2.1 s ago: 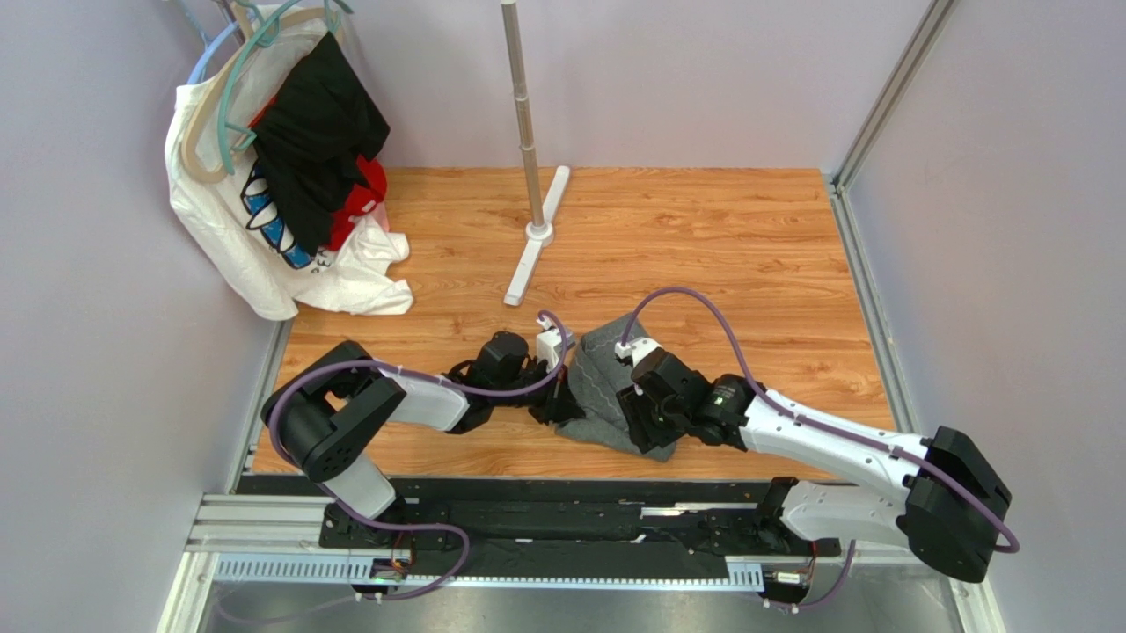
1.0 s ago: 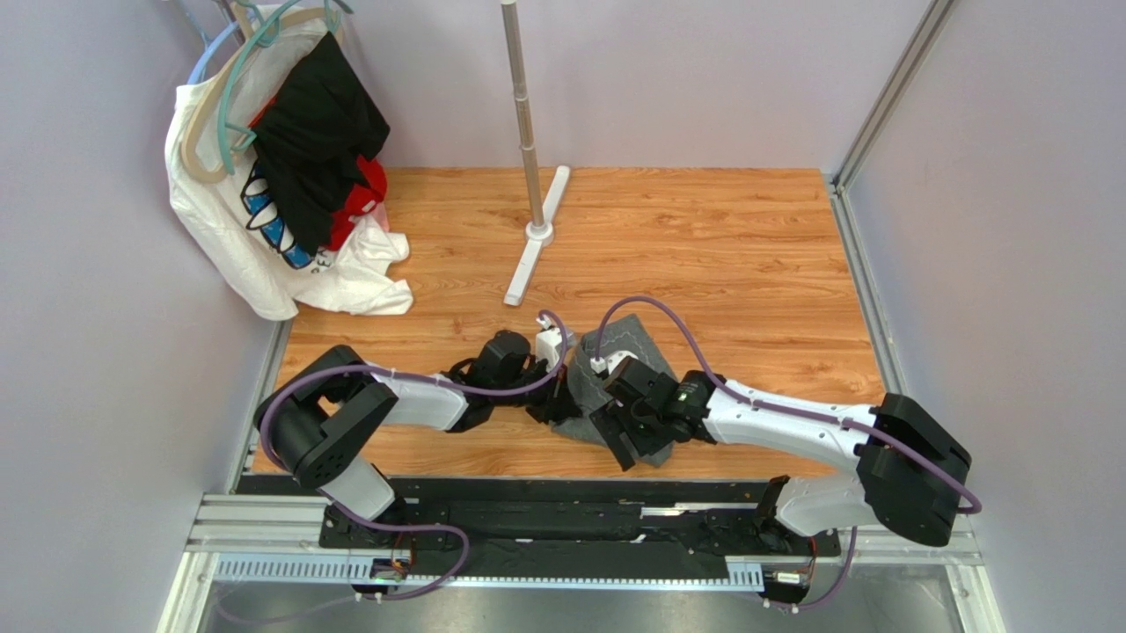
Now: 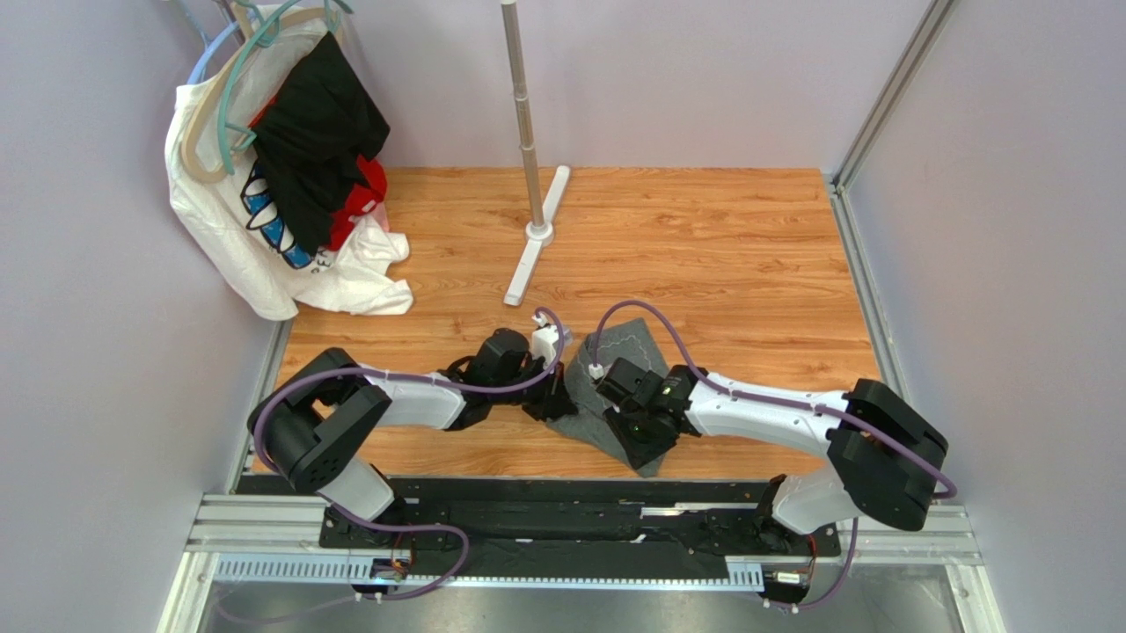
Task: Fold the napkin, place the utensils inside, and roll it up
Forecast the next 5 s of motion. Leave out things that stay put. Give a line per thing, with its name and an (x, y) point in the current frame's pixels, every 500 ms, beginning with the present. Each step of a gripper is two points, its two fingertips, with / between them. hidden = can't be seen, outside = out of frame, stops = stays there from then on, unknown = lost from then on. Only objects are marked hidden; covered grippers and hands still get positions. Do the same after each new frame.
robot's left gripper: (573, 407)/(573, 407) (573, 407)/(573, 407) (574, 407)/(574, 407) (575, 408)/(575, 408) (574, 407)/(574, 407) (521, 397)/(550, 405) (512, 401)/(540, 412) (536, 396)/(558, 412) (552, 393)/(569, 408) (568, 398)/(568, 398) (574, 396)/(574, 396)
robot's right gripper: (634, 465)/(645, 458) (630, 456)/(664, 438) (587, 447)/(617, 414) (591, 448)/(607, 428) (598, 440)/(605, 432) (591, 441)/(597, 435) (590, 445)/(593, 442) (593, 436)/(596, 434) (594, 433)/(596, 432) (596, 431)/(598, 430) (593, 419)/(611, 411)

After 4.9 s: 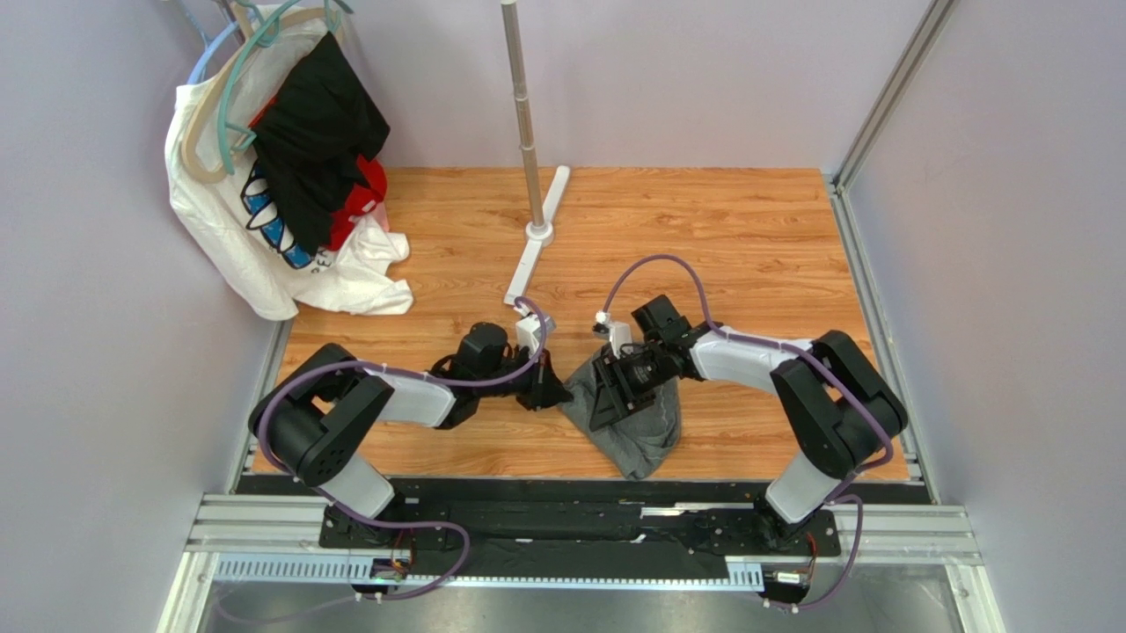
robot's left gripper: (573, 396)/(573, 396) (577, 396)/(577, 396) (573, 400)/(573, 400) (572, 400)/(572, 400) (572, 399)/(572, 399) (544, 367)/(564, 378) (548, 383)/(566, 396) (556, 381)/(573, 393) (572, 389)/(572, 389) stops
robot's right gripper: (591, 426)/(607, 419) (608, 409)/(635, 396) (606, 468)/(632, 450) (606, 469)/(625, 455) (620, 462)/(626, 458) (610, 459)/(612, 458) (600, 459)/(601, 458) (608, 449)/(609, 449) (610, 446)/(611, 447) (614, 437)/(630, 437) (598, 420)/(621, 408)

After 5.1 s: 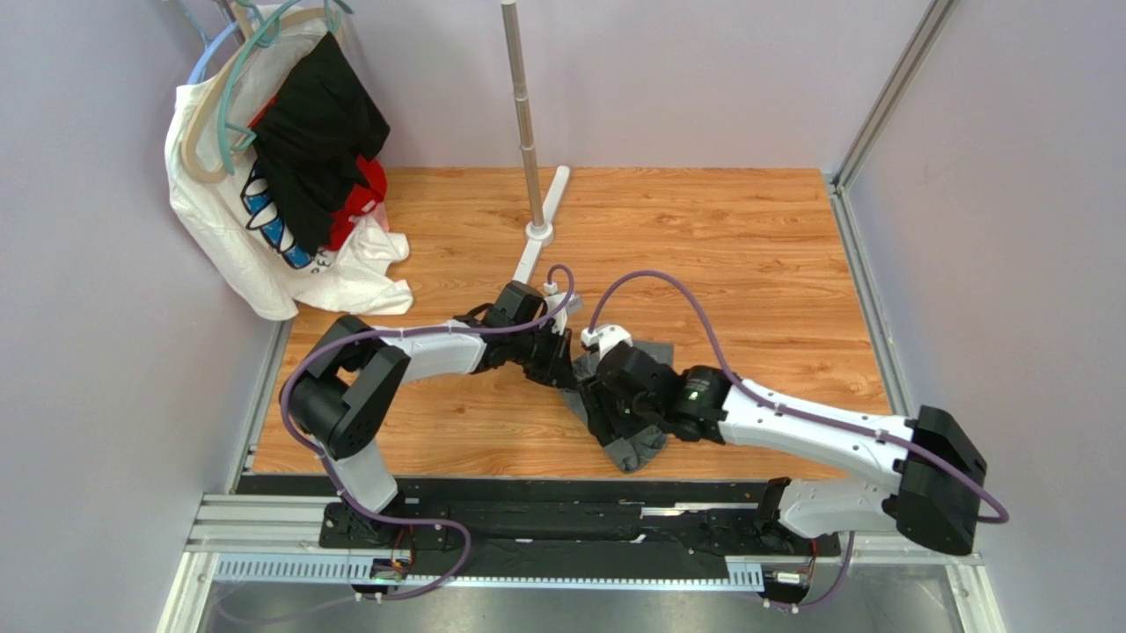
grey cloth napkin: (623, 397) (625, 394) (625, 394) (624, 395) (616, 403) (604, 417) (603, 415) (606, 410) (609, 404) stops
robot's left gripper: (577, 387)/(577, 387) (577, 388)/(577, 388) (578, 388)/(578, 388) (560, 382)/(583, 390) (531, 383)/(557, 394) (536, 389)/(557, 401) (546, 393)/(561, 402) (561, 401)/(561, 401) (567, 392)/(567, 392) stops
robot's right gripper: (592, 429)/(617, 414) (584, 444)/(606, 426) (595, 439)/(611, 426) (609, 431)/(609, 431) (597, 444)/(598, 444) (589, 449)/(589, 449) (589, 446)/(589, 446) (593, 442)/(593, 442) (594, 427)/(611, 420) (576, 430)/(600, 408) (588, 434)/(604, 417)

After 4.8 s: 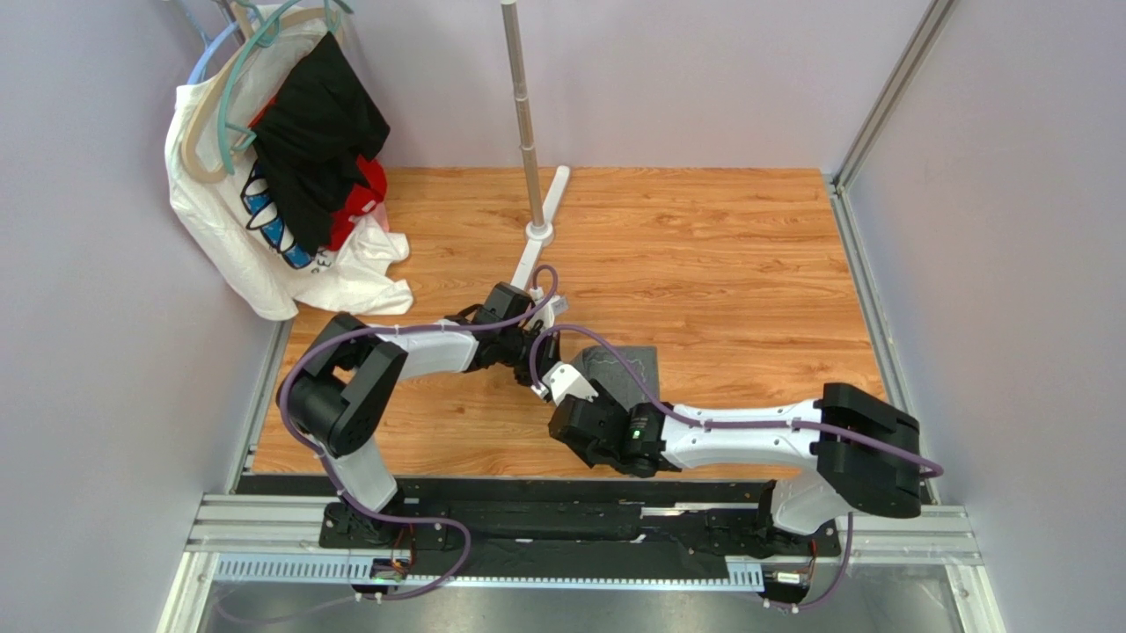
robot's left gripper: (570, 393)/(570, 393) (570, 394)/(570, 394) (534, 381)/(557, 387) (538, 385)/(558, 394) (541, 391)/(559, 400) (557, 398)/(557, 398) (559, 396)/(559, 396) (563, 394)/(563, 394) (563, 395)/(563, 395) (562, 395)/(562, 395) (529, 376)/(553, 380)
robot's right gripper: (586, 438)/(606, 417) (592, 433)/(595, 429) (595, 431)/(596, 430) (583, 437)/(583, 437) (583, 436)/(583, 436) (585, 433)/(585, 433) (587, 415)/(604, 410) (575, 421)/(595, 400) (577, 434)/(593, 414) (583, 436)/(597, 420) (576, 426)/(579, 422)

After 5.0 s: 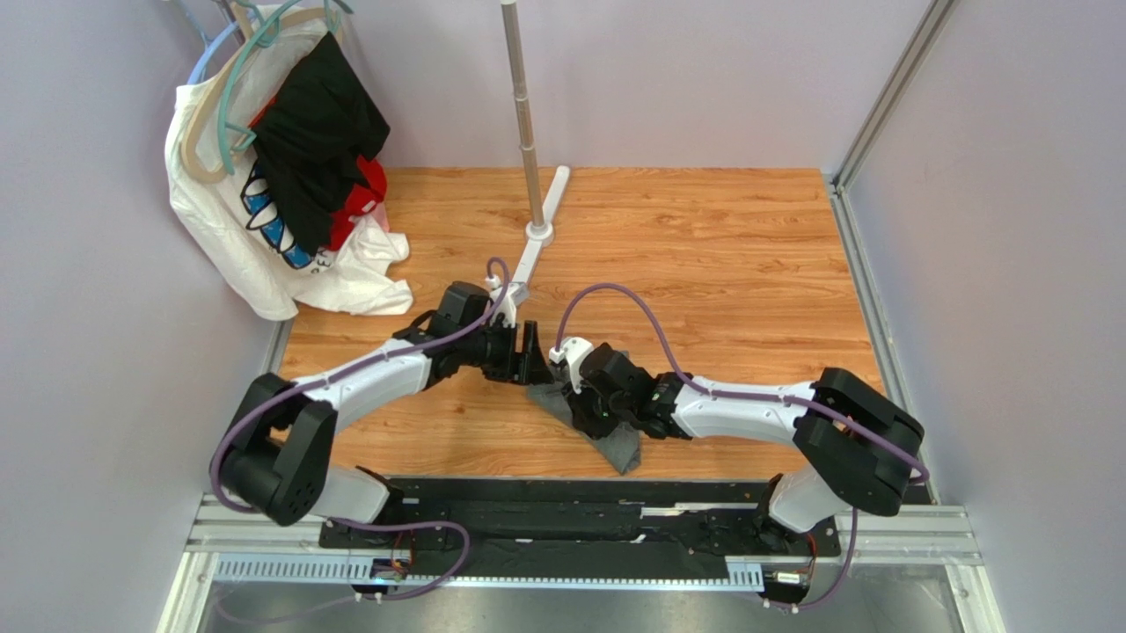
robot's left gripper: (529, 376)/(553, 380) (520, 388)/(542, 394) (525, 392)/(544, 399) (532, 401)/(539, 404) (535, 404)/(535, 404) (541, 399)/(541, 399) (544, 397)/(544, 397) (544, 397)/(544, 397) (544, 397)/(544, 397) (544, 398)/(544, 398) (535, 389)/(550, 391)
robot's right gripper: (576, 426)/(579, 422) (567, 435)/(569, 433) (567, 433)/(569, 432) (568, 434)/(570, 432) (569, 434)/(580, 427) (590, 408)/(608, 396) (578, 429)/(597, 409) (580, 436)/(599, 415) (576, 442)/(594, 420) (577, 448)/(595, 426) (585, 436)/(591, 430)

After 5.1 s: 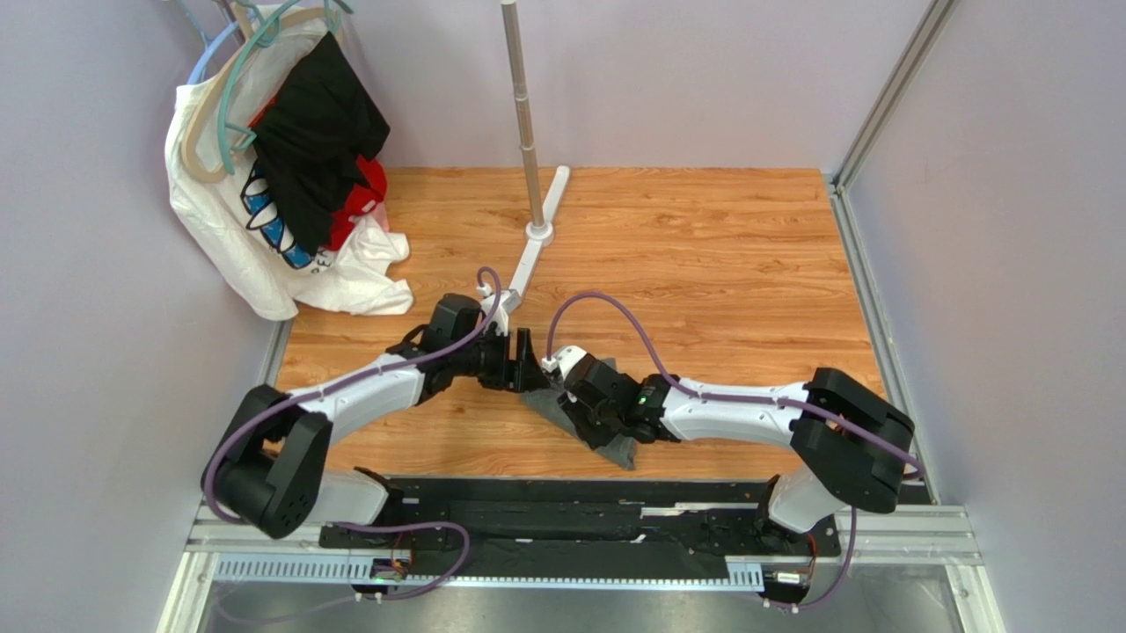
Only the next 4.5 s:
robot's left gripper: (525, 380)/(549, 384) (514, 387)/(537, 393) (516, 391)/(537, 398) (531, 398)/(531, 398) (533, 394)/(533, 394) (533, 393)/(533, 393) (535, 392)/(535, 392) (524, 388)/(539, 391) (501, 375)/(527, 379) (505, 382)/(527, 385)
robot's right gripper: (582, 436)/(588, 430) (572, 444)/(577, 439) (571, 441)/(575, 438) (571, 440)/(575, 437) (573, 436)/(593, 424) (590, 451)/(616, 431) (600, 463)/(622, 446) (599, 462)/(607, 455) (595, 461)/(601, 457) (592, 459)/(598, 457)

